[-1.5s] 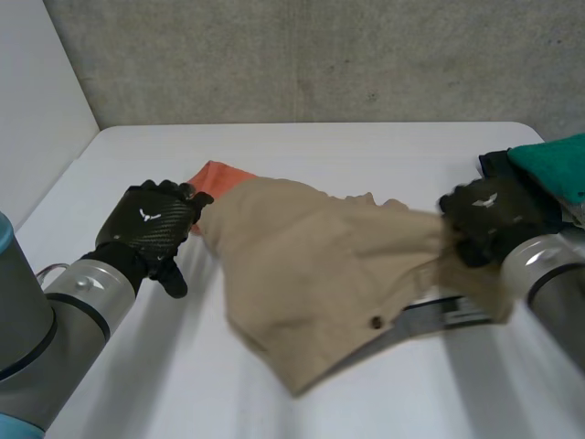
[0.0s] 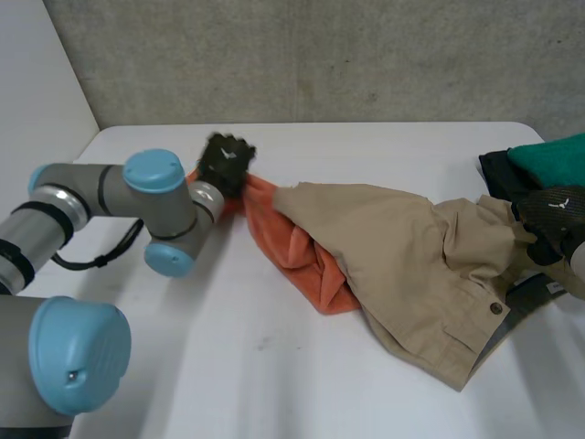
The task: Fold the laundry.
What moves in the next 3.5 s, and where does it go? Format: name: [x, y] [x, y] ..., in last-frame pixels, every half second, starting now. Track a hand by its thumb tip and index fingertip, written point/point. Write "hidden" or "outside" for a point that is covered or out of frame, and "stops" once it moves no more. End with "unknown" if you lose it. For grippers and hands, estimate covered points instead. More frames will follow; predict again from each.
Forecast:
khaki shorts: [430, 270] [422, 272] [415, 274] [409, 276] [409, 276] [409, 276] [402, 272] [398, 270]
orange towel: [279, 233] [240, 227] [200, 220] [165, 215] [142, 213] [119, 212] [90, 204] [73, 199]
left robot hand: [239, 199]/[253, 149] [210, 220]/[222, 168] [180, 241]/[191, 186] [152, 254]/[162, 199] [131, 236]/[138, 188] [110, 218]/[114, 177] [133, 220]/[143, 154] [146, 221]/[160, 141]
right robot hand: [533, 253]/[515, 210] [516, 259]/[497, 216] [499, 265]/[479, 221] [485, 270]/[465, 226] [485, 270]/[465, 226] [485, 270]/[465, 226] [437, 235]/[410, 186] [409, 214]/[378, 162]

